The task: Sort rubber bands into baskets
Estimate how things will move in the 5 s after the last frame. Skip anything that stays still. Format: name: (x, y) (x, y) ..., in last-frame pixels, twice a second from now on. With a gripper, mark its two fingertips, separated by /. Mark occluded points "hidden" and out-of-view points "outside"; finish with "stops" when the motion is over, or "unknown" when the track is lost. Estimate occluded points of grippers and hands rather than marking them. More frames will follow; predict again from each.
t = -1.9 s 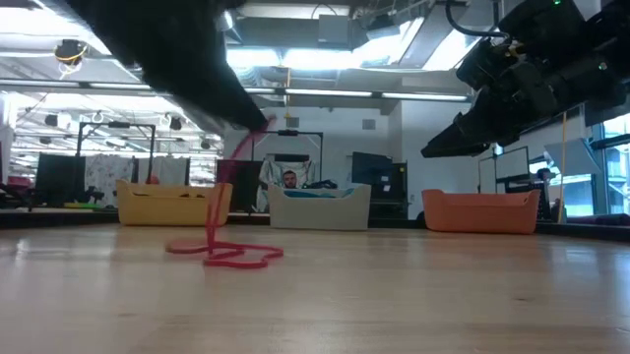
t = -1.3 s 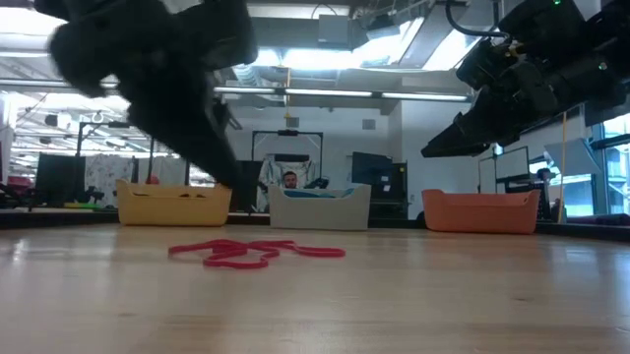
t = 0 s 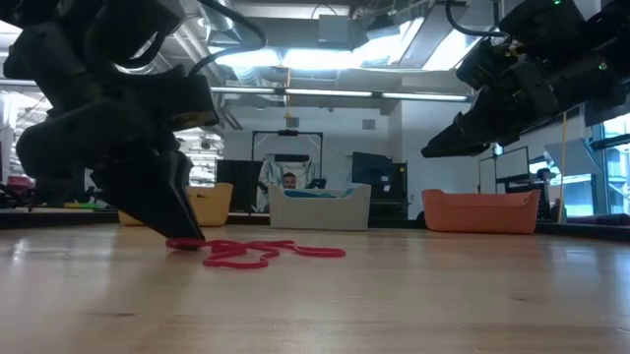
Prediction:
red rubber band: (222, 247) (240, 232) (291, 191) (347, 145) (367, 130) (371, 139) (364, 142) (353, 142) (352, 165) (375, 154) (403, 164)
red rubber band: (273, 254) (273, 254) (285, 246) (306, 241) (309, 248) stops
robot's left gripper: (194, 248)/(191, 250) (231, 218)/(231, 218) (308, 125)/(308, 125) (354, 69)/(354, 69) (359, 61)/(360, 61) (359, 63)/(359, 63) (359, 62)/(359, 62) (358, 64)/(358, 64) (350, 82)/(352, 81) (307, 120)/(309, 123) (278, 162)/(281, 164)
robot's right gripper: (430, 146)/(423, 155) (429, 147)/(423, 155) (428, 141)/(421, 150) (404, 139)/(395, 152) (379, 145)/(368, 159) (370, 127)/(360, 142) (343, 133)/(337, 145) (339, 151)/(337, 155) (339, 157)/(339, 158) (361, 141)/(361, 141) (404, 109)/(404, 108)

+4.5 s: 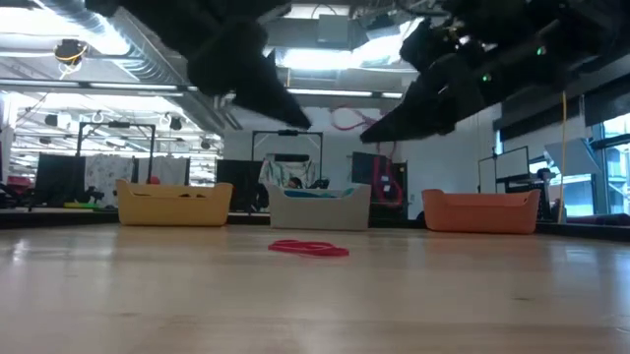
red rubber band: (375, 154) (403, 164) (430, 174) (458, 184) hidden hidden hidden hidden hidden hidden hidden
red rubber band: (309, 248) (309, 248) (309, 248) (309, 248) (309, 248) (309, 248) (309, 248) (309, 248) (309, 248) (310, 248) (321, 236)
robot's left gripper: (307, 120)/(309, 123) (278, 162)/(281, 164) stops
robot's right gripper: (361, 141)/(361, 141) (404, 109)/(404, 108) (439, 143)/(440, 143) (461, 176)/(462, 175) (438, 174)/(447, 177) (405, 135)/(405, 145) (379, 118)/(370, 133) (313, 157)/(309, 168) (315, 237)/(314, 236) (322, 248)/(321, 246) (329, 242)/(329, 242)

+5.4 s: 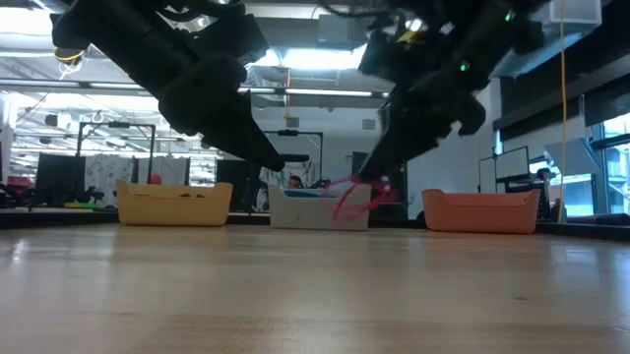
red rubber band: (357, 198) (409, 179) (434, 166) (458, 168) (465, 193) hidden hidden hidden hidden hidden hidden
robot's left gripper: (277, 165)/(280, 167) (277, 165)/(280, 167) (277, 165)/(280, 167) (277, 165)/(280, 167) (277, 165)/(280, 167) (277, 165)/(280, 167) (266, 128)/(264, 126) outside outside outside outside
robot's right gripper: (362, 181)/(362, 181) (409, 129)/(409, 129) (438, 107)/(438, 107) (457, 122)/(457, 122) (466, 160)/(468, 160) (433, 172)/(441, 174) (376, 111)/(371, 123) (384, 148)/(374, 157) (373, 164)/(365, 172) stops

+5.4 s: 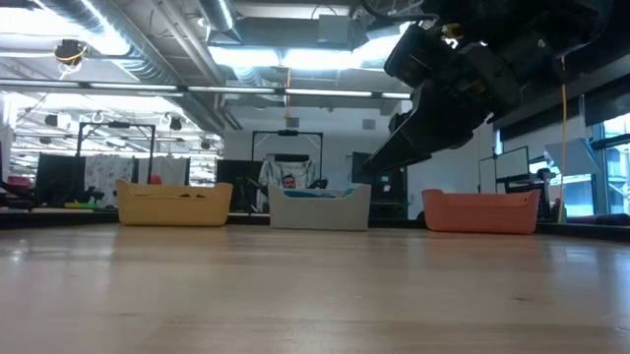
red rubber band: hidden hidden hidden hidden (291, 130) (284, 136) (275, 144) (314, 147) (360, 146) (417, 132) (441, 163)
robot's left gripper: outside outside (194, 114)/(194, 114) (283, 88)/(283, 88) (304, 80)/(304, 79) (302, 77)/(302, 77) (291, 82)/(291, 81) (282, 84)/(281, 79) (238, 106)/(235, 103) (246, 118)/(244, 115) (247, 119)/(245, 116)
robot's right gripper: (374, 165)/(366, 173) (367, 145)/(358, 163) (348, 89)/(333, 119) (339, 52)/(320, 92) (306, 58)/(294, 92) (299, 79)/(298, 82) (301, 82)/(300, 85) (305, 88)/(304, 89) (355, 98)/(355, 98) (414, 101)/(414, 101) (448, 132)/(448, 132)

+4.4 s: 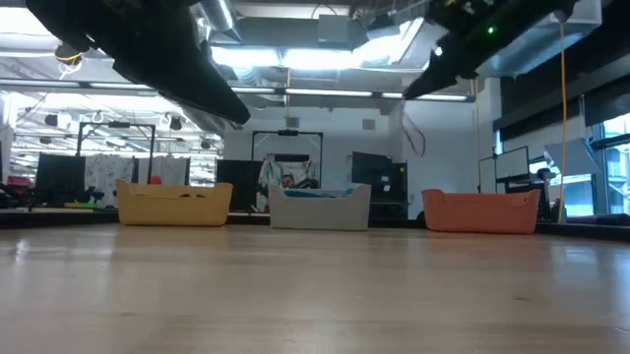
red rubber band: (412, 126) (437, 157) (456, 182) hidden hidden hidden hidden hidden hidden hidden hidden
robot's left gripper: (246, 118)/(244, 115) (247, 119)/(245, 116) (247, 119)/(245, 116) (247, 119)/(245, 116) (283, 76)/(281, 74) (259, 65)/(259, 65) (215, 67)/(215, 67) (188, 67)/(188, 67) (174, 79)/(174, 79) (161, 88)/(160, 87) (159, 77)/(159, 76)
robot's right gripper: (405, 97)/(405, 97) (443, 128)/(443, 128) (458, 164)/(462, 162) (471, 158)/(480, 154) (428, 131)/(433, 135) (421, 136)/(420, 138) (439, 110)/(439, 110) (479, 100)/(479, 101) (482, 123)/(482, 124) (479, 137)/(479, 137) (480, 133)/(479, 133)

